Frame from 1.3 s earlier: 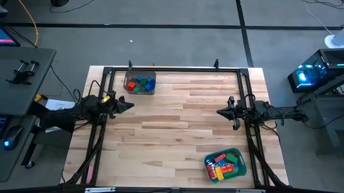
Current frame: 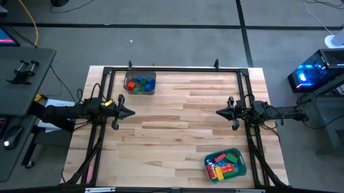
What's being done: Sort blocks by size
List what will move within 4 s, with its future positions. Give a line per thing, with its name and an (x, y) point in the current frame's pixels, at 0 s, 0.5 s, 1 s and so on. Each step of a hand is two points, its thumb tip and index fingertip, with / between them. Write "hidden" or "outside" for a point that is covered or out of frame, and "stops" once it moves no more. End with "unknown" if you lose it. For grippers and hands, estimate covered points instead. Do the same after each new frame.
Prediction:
human hand: outside outside outside outside outside outside (1, 147)/(8, 144) (5, 128)/(13, 127) (8, 130)/(17, 130)

